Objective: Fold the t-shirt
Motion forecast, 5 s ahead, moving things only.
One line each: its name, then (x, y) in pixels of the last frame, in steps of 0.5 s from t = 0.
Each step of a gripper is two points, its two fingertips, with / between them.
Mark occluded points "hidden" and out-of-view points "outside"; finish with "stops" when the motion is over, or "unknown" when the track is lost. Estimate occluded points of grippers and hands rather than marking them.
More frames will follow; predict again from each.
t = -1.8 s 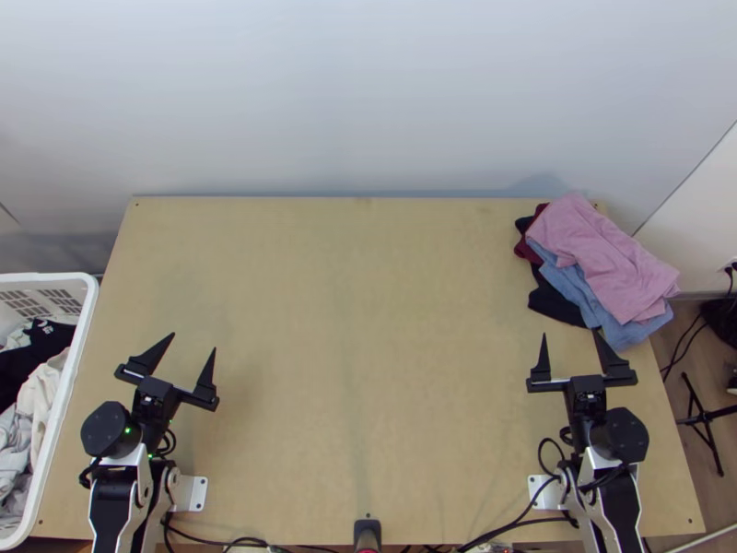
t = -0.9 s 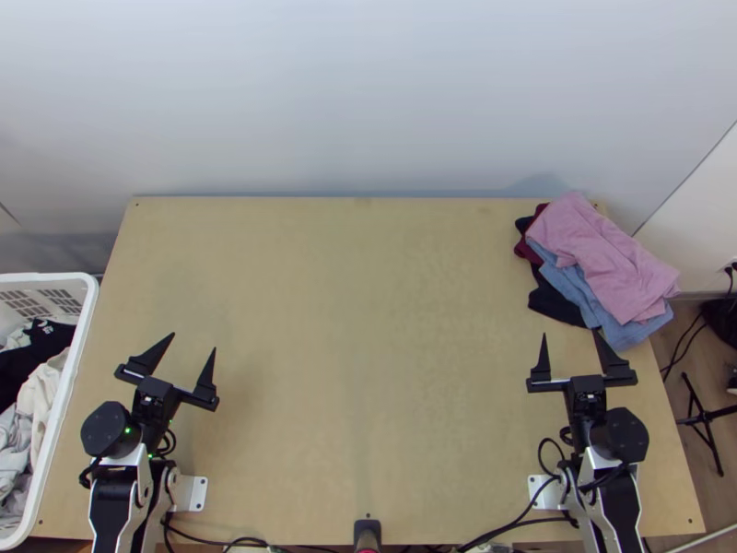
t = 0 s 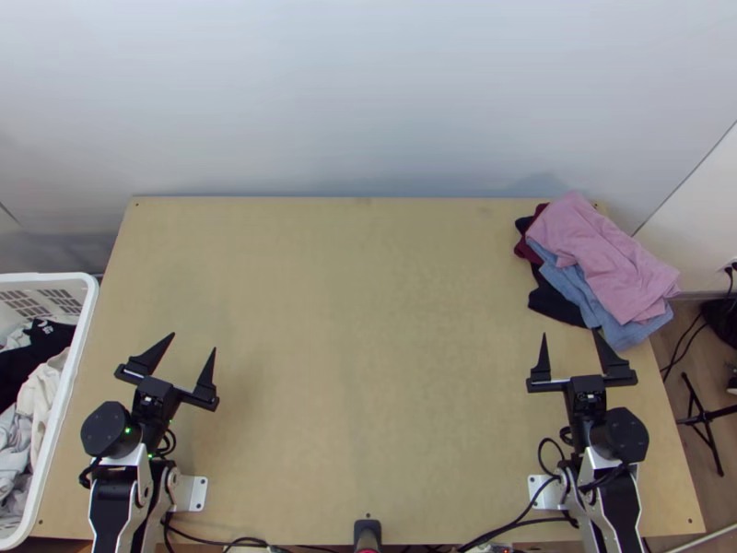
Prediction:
robot's left gripper: (182, 337)/(223, 354) (212, 344)/(248, 369) (223, 348)/(257, 376) (224, 348)/(257, 377) (222, 347)/(256, 375) (195, 324)/(234, 348) (84, 315)/(131, 321) (3, 386)/(48, 381) outside/(5, 419) outside/(5, 433) outside/(14, 437)
robot's right gripper: (541, 334)/(593, 328) (541, 334)/(593, 328) (540, 333)/(591, 328) (537, 333)/(588, 329) (522, 337)/(572, 326) (540, 326)/(593, 317) (557, 299)/(611, 294) (582, 266)/(642, 264) (583, 257)/(643, 255) (584, 251)/(645, 249) (588, 246)/(651, 245)

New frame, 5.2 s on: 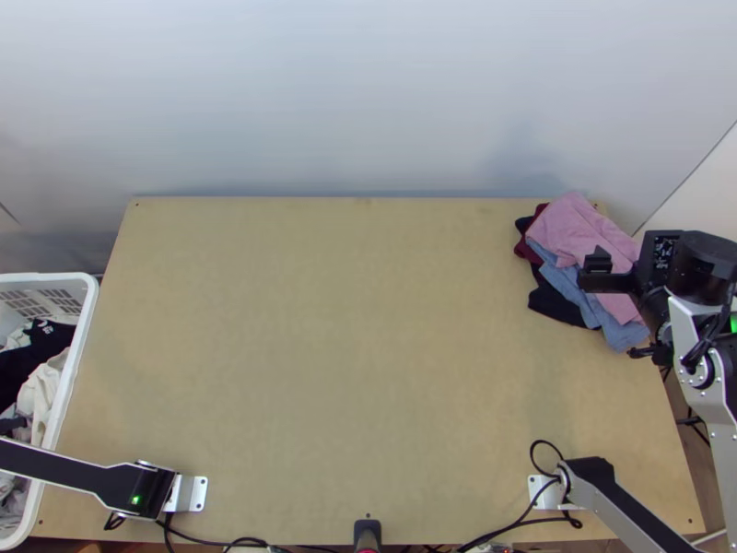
white t-shirt: (31, 406) (31, 406) (24, 404) (21, 378) (60, 357) (192, 354) (273, 362) (306, 373) (313, 378) stops
robot's left gripper: outside/(10, 439) (5, 441)/(5, 441) outside (24, 316)/(24, 316) (126, 248)/(126, 248) (290, 279)/(290, 279) (461, 347)/(462, 347) (452, 335)/(480, 377) (382, 334)/(404, 370) (246, 287)/(271, 308) (166, 320)/(186, 332)
robot's right gripper: (590, 245)/(653, 243) (591, 244)/(654, 243) (592, 248)/(654, 248) (597, 258)/(659, 260) (602, 268)/(664, 272) (603, 288)/(663, 294) (622, 321)/(681, 335) (625, 320)/(683, 336) (623, 309)/(681, 323) (615, 306)/(673, 318) (612, 304)/(670, 316)

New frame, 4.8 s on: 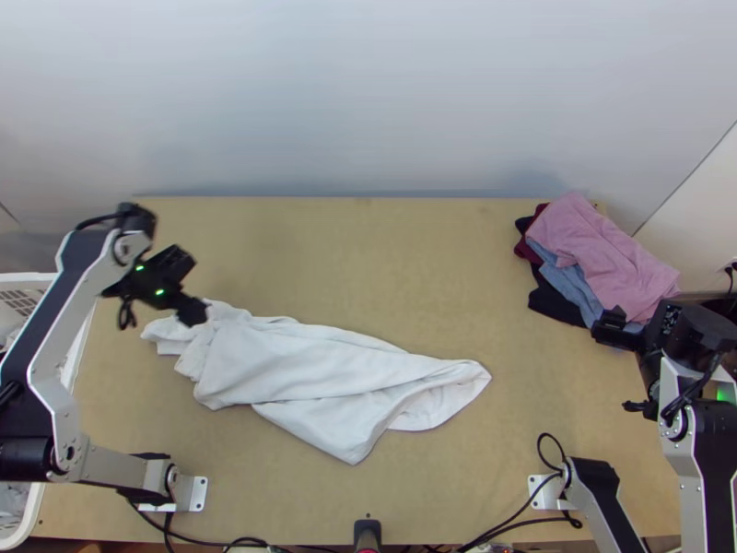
white t-shirt: (313, 378) (313, 378) (313, 378) (313, 378) (291, 365) (264, 350) (269, 346) (293, 357) (304, 363) (307, 364) (310, 365)
robot's left gripper: (187, 306)/(212, 322) (157, 340)/(177, 350) (175, 349)/(195, 357) (193, 351)/(205, 356) (178, 335)/(178, 335) (77, 275)/(77, 275) (187, 216)/(187, 216) (379, 275)/(379, 275) (485, 334)/(499, 351) (448, 321)/(472, 346) (328, 282)/(360, 300)
robot's right gripper: (612, 304)/(669, 316) (612, 304)/(669, 317) (613, 305)/(671, 318) (615, 304)/(674, 316) (617, 301)/(676, 313) (614, 300)/(672, 313) (612, 305)/(671, 317) (626, 331)/(685, 347) (654, 362)/(715, 387) (633, 354)/(693, 372) (563, 327)/(614, 326)

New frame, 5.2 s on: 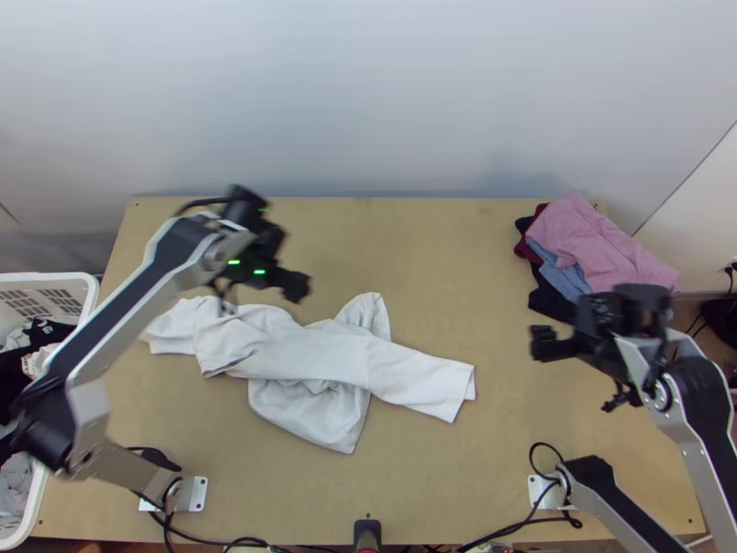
white t-shirt: (311, 365) (311, 365) (311, 365) (311, 365) (311, 365) (311, 365) (311, 365) (311, 365) (311, 365) (326, 352) (350, 330)
robot's left gripper: (278, 280)/(311, 295) (194, 304)/(233, 312) (157, 324)/(198, 326) (147, 335)/(189, 334) (137, 347)/(179, 345) (134, 352)/(177, 350) (134, 353)/(176, 350) (135, 355)/(178, 353) (137, 356)/(179, 353) (137, 357)/(179, 355) (152, 347)/(192, 350)
robot's right gripper: (524, 327)/(570, 318) (434, 340)/(469, 312) (354, 357)/(381, 322) (297, 355)/(322, 318) (265, 360)/(286, 326) (266, 356)/(282, 331) (275, 346)/(282, 335) (282, 340)/(284, 337) (293, 348)/(302, 335) (288, 332)/(289, 331) (371, 262)/(372, 261)

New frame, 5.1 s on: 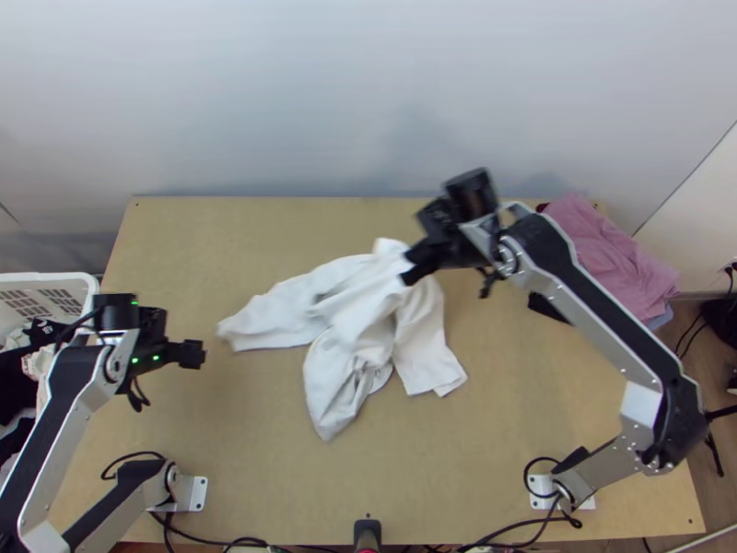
white t-shirt: (355, 326) (380, 319) (397, 313) (397, 313) (397, 313) (398, 312) (387, 314) (374, 317) (360, 320) (348, 323) (346, 323)
robot's left gripper: (160, 345)/(200, 349) (242, 332)/(275, 353) (313, 362)/(336, 396) (334, 372)/(359, 404) (342, 364)/(367, 391) (353, 363)/(360, 369) (348, 348)/(348, 348) (300, 325)/(300, 326) (225, 268)/(225, 268) (219, 318)/(219, 318) (213, 330)/(214, 330)
robot's right gripper: (397, 256)/(398, 255) (465, 256)/(466, 255) (490, 253)/(491, 253) (492, 253)/(493, 253) (492, 255)/(493, 255) (490, 256)/(491, 256) (485, 263)/(495, 260) (472, 292)/(511, 281) (453, 303)/(489, 289) (402, 298)/(434, 276) (347, 275)/(376, 252)

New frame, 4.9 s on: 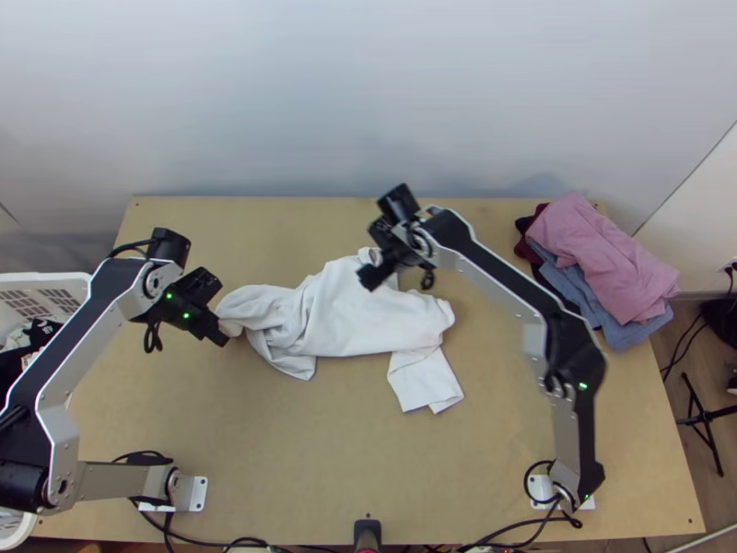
white t-shirt: (347, 323) (346, 323) (344, 324) (346, 327) (348, 333) (350, 340) (349, 343) (343, 343) stops
robot's left gripper: (216, 330)/(216, 330) (210, 335)/(210, 335) (208, 335)/(209, 335) (206, 331)/(206, 332) (215, 332)/(215, 332) (217, 345)/(217, 345) (195, 342)/(195, 342) (188, 343)/(188, 343) (179, 344)/(179, 345) stops
robot's right gripper: (359, 281)/(389, 258) (323, 275)/(350, 253) (340, 273)/(341, 272) (416, 316)/(416, 316) (452, 384)/(475, 354) (406, 324)/(434, 297) (376, 313)/(400, 287) (384, 305)/(410, 281) (401, 304)/(424, 283) (396, 308)/(414, 290) (387, 313)/(401, 299)

